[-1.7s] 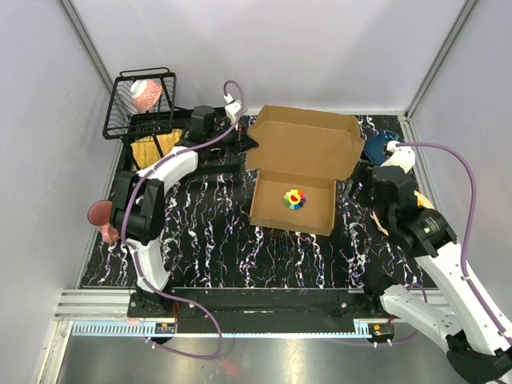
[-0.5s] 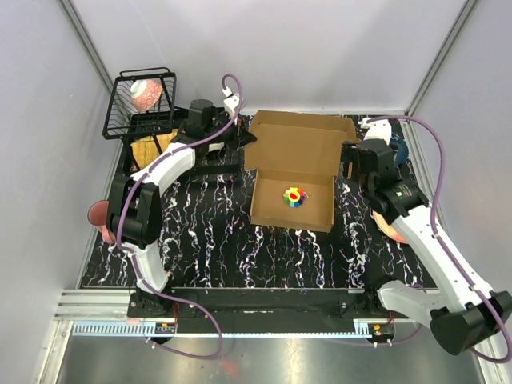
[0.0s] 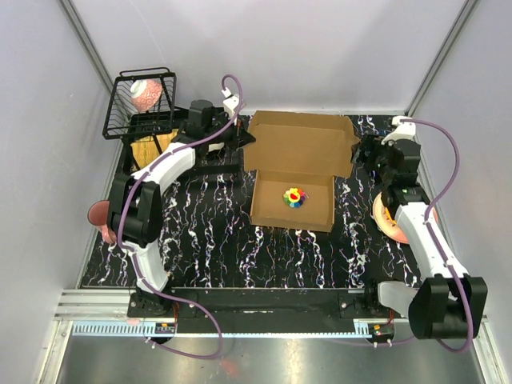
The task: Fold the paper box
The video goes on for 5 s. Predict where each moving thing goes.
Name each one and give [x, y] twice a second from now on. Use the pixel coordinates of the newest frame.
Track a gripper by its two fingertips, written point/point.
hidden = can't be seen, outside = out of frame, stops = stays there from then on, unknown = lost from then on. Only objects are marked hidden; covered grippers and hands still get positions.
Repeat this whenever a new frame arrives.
brown cardboard box: [298, 170] [297, 170] [296, 169] [296, 169] [297, 173] [295, 180] [294, 186] [294, 191] [292, 198] [293, 205] [294, 209]
rainbow flower toy: [294, 197] [294, 197] [294, 197] [295, 197] [295, 200] [293, 206] [291, 210] [290, 212] [289, 215] [290, 217] [292, 220]
robot's left gripper: [255, 139]/[255, 139] [255, 139]/[255, 139] [255, 139]/[255, 139] [255, 138]/[255, 138] [256, 143]/[256, 143] [255, 149]/[255, 149] [253, 156]/[253, 156] [253, 161]/[253, 161] [252, 169]/[252, 169] [250, 181]/[250, 181] [251, 184]/[251, 184]
robot's right gripper: [355, 146]/[378, 149] [343, 146]/[361, 148] [347, 139]/[356, 140] [343, 141]/[348, 141] [343, 149]/[343, 149] [344, 156]/[344, 156] [339, 161]/[339, 161] [339, 165]/[339, 165] [338, 175]/[338, 175] [337, 182]/[337, 182] [337, 185]/[337, 185]

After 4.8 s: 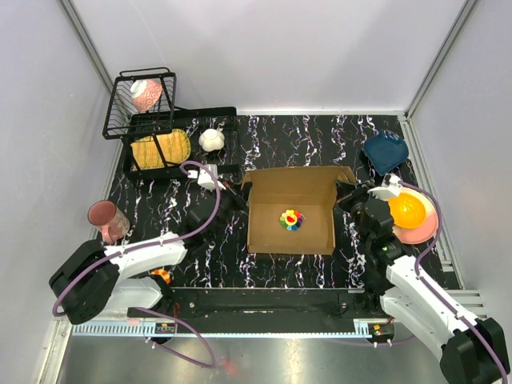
brown cardboard box: [294, 209] [295, 210] [296, 211] [288, 208] [280, 205] [274, 211] [272, 223] [269, 224] [268, 236] [274, 243] [272, 242]
rainbow flower toy: [291, 219] [292, 220] [294, 222] hidden hidden hidden [268, 232] [268, 232] [269, 238] hidden hidden
robot's left gripper: [251, 183]/[251, 183] [252, 184]/[252, 184] [253, 183]/[253, 183] [255, 179]/[255, 179] [240, 187]/[240, 187] [230, 194]/[230, 194] [226, 204]/[226, 204] [224, 205]/[224, 205] [226, 210]/[226, 210] [223, 230]/[233, 232] [205, 232]/[217, 230]
robot's right gripper: [337, 184]/[337, 184] [337, 186]/[337, 186] [338, 186]/[338, 186] [339, 187]/[339, 187] [322, 190]/[322, 190] [314, 193]/[315, 194] [316, 214]/[328, 218] [335, 216]/[349, 218] [316, 196]/[333, 195] [293, 209]/[307, 206] [292, 218]/[304, 215]

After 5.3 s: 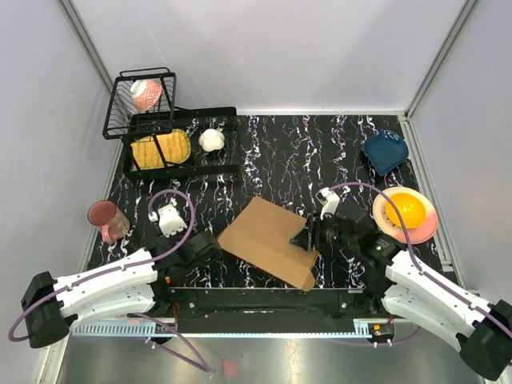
brown cardboard box: [268, 242] [264, 242] [268, 242] [268, 242] [266, 242] [271, 225] [273, 224] [274, 228] stops
robot's left gripper: [181, 239]/[193, 233] [200, 211]/[217, 206] [222, 217]/[239, 216] [224, 219]/[241, 218] [223, 221]/[239, 218] [231, 216]/[247, 213] [216, 216]/[235, 213] [226, 213]/[243, 212] [236, 220]/[251, 220] [248, 221]/[253, 220] [217, 199]/[237, 194]
robot's right gripper: [291, 240]/[298, 238] [286, 239]/[292, 238] [300, 231]/[313, 230] [302, 244]/[316, 248] [291, 252]/[305, 258] [290, 227]/[308, 231] [310, 192]/[329, 195] [299, 235]/[304, 236] [294, 222]/[301, 224] [285, 226]/[288, 228] [303, 192]/[320, 195]

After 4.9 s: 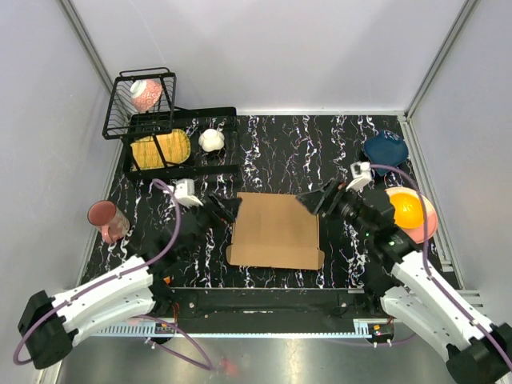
brown cardboard box: [275, 231] [273, 226] [271, 221] [268, 217] [266, 217] [266, 217] [266, 217] [266, 217] [266, 215] [267, 219] [267, 224]
robot's left gripper: [221, 202]/[240, 198] [221, 224]/[242, 219] [237, 217]/[244, 215] [224, 216]/[239, 211] [207, 216]/[226, 208] [208, 218]/[208, 218] [219, 216]/[219, 216] [222, 217]/[222, 217] [221, 213]/[221, 213] [221, 206]/[221, 206] [215, 219]/[215, 219]
robot's right gripper: [298, 196]/[313, 199] [307, 226]/[327, 233] [300, 222]/[316, 228] [291, 207]/[307, 213] [301, 206]/[322, 213] [321, 216]/[321, 216] [311, 217]/[311, 217] [308, 217]/[308, 217] [310, 215]/[310, 215] [314, 205]/[314, 205] [318, 225]/[318, 225]

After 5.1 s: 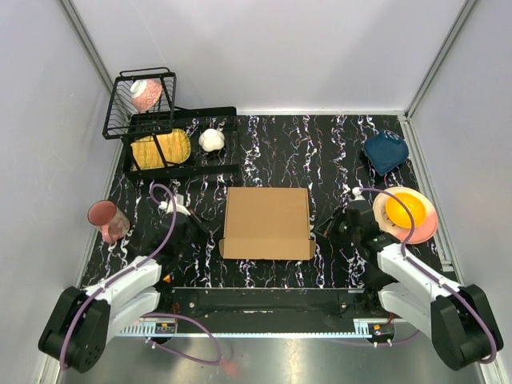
robot's left gripper: [218, 223]/[218, 223] [223, 220]/[223, 220] [221, 223]/[221, 223] [224, 223]/[224, 223] [224, 215]/[224, 215] [224, 205]/[224, 205] [223, 207]/[223, 207] [201, 217]/[211, 211] [171, 209]/[183, 202] [181, 200]/[195, 196] [184, 197]/[199, 194]
robot's right gripper: [316, 229]/[316, 229] [311, 227]/[311, 227] [311, 228]/[311, 228] [311, 230]/[311, 230] [316, 220]/[316, 220] [318, 213]/[318, 213] [318, 212]/[318, 212] [327, 219]/[327, 219] [335, 199]/[351, 200] [324, 203]/[336, 202] [320, 200]/[328, 199]

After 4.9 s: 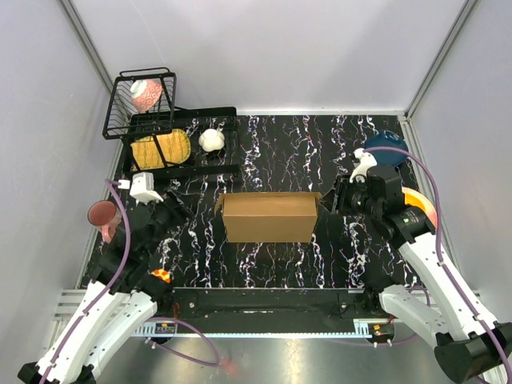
robot's left gripper: [183, 197]/[199, 193] [191, 197]/[206, 196] [210, 201]/[223, 205] [209, 212]/[222, 220] [213, 218]/[222, 223] [220, 224]/[228, 229] [222, 222]/[224, 223] [221, 206]/[221, 206] [219, 197]/[219, 197] stops
robot's right gripper: [320, 200]/[329, 200] [321, 198]/[324, 198] [321, 199]/[323, 199] [321, 199]/[323, 199] [321, 199]/[323, 199] [321, 198]/[323, 198] [320, 198]/[322, 198] [318, 198]/[318, 198] [317, 197]/[317, 197] [317, 199]/[322, 200] [315, 203]/[318, 203]

